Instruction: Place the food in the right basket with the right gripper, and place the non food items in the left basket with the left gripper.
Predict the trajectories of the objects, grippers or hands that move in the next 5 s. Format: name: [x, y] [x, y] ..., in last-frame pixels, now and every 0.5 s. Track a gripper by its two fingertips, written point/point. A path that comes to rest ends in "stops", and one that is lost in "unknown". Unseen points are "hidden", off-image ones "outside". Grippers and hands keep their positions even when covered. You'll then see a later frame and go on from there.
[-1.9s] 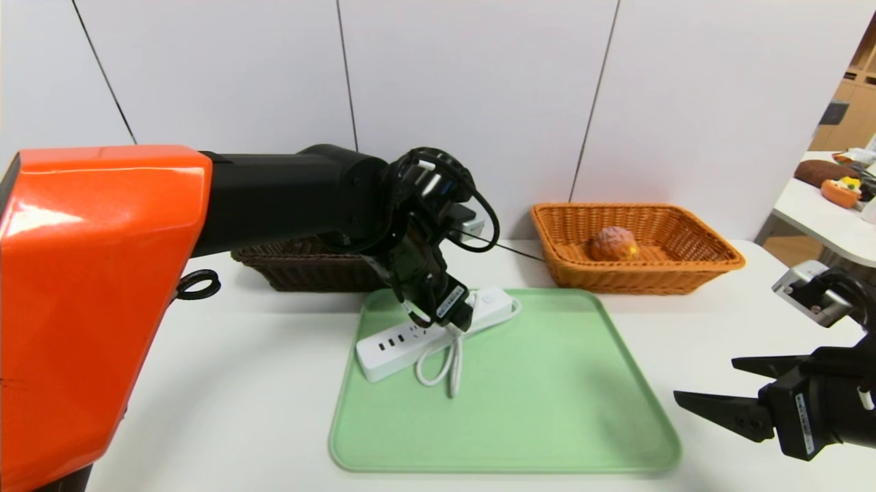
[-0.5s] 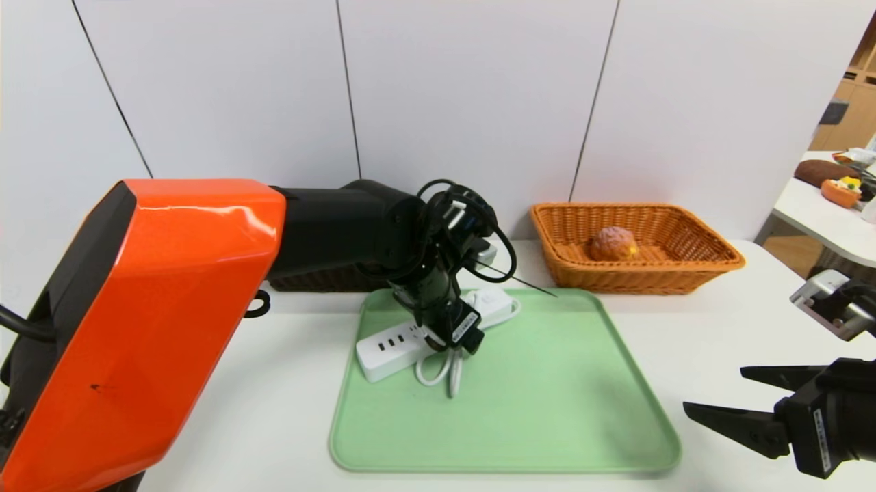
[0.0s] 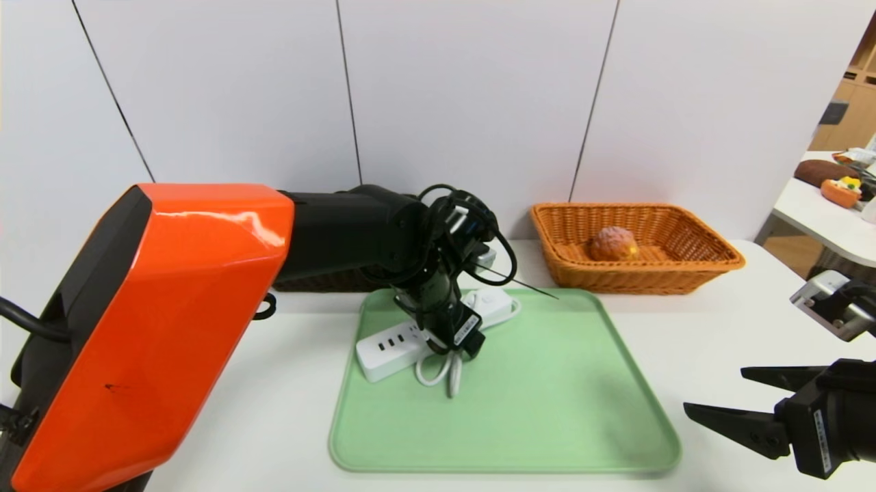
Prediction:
white power strip with cord: [435, 336] [435, 337] [435, 338] [430, 342] [417, 347] [413, 333] [409, 318] [398, 291] [358, 257] [293, 219] [301, 199]
robot's left gripper: [424, 309]/[473, 348] [423, 310]/[472, 348] [431, 317]/[462, 341] [433, 316]/[460, 336] [445, 309]/[449, 312] [445, 300]/[449, 303] [443, 275]/[449, 279] [436, 248]/[442, 251] [390, 211]/[396, 214] [305, 171]/[310, 176] [319, 179]/[321, 185]
robot's right gripper: [705, 405]/[766, 372] [705, 405]/[766, 371] [705, 404]/[766, 370] [706, 402]/[766, 368] [705, 403]/[766, 369] [707, 404]/[768, 369] [708, 402]/[769, 367] [711, 400]/[772, 365] [716, 401]/[777, 365] [720, 404]/[781, 367] [722, 407]/[785, 373]

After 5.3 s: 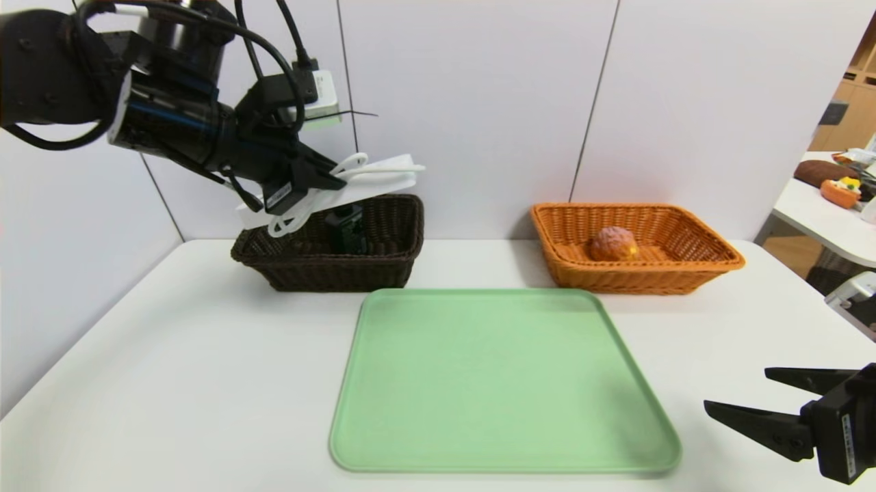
white power strip with cord: [330, 193] [329, 213] [332, 217] [332, 220] [330, 219] [326, 218] [329, 224] [334, 225] [335, 228] [339, 244] [339, 244]
robot's left gripper: [340, 175]/[342, 180] [339, 198]/[340, 203] [346, 203]/[347, 207] [346, 207]/[347, 212] [343, 197]/[344, 202] [340, 202]/[341, 207] [343, 209]/[344, 214] [349, 209]/[350, 214] [350, 209]/[352, 218] [346, 192]/[355, 227] [323, 149]/[350, 188]

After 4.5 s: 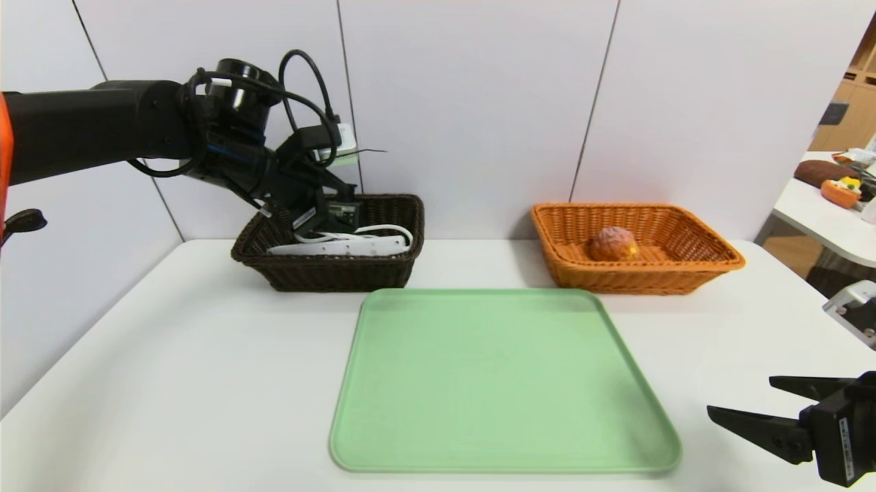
robot's left gripper: [345, 190]/[355, 225] [320, 146]/[349, 184] [211, 163]/[278, 173] [49, 301]/[146, 316] outside/[26, 466] outside outside outside outside outside outside
robot's right gripper: [731, 410]/[797, 382] [733, 412]/[799, 383] [746, 409]/[811, 375] [799, 399]/[866, 357] outside outside outside outside outside outside outside

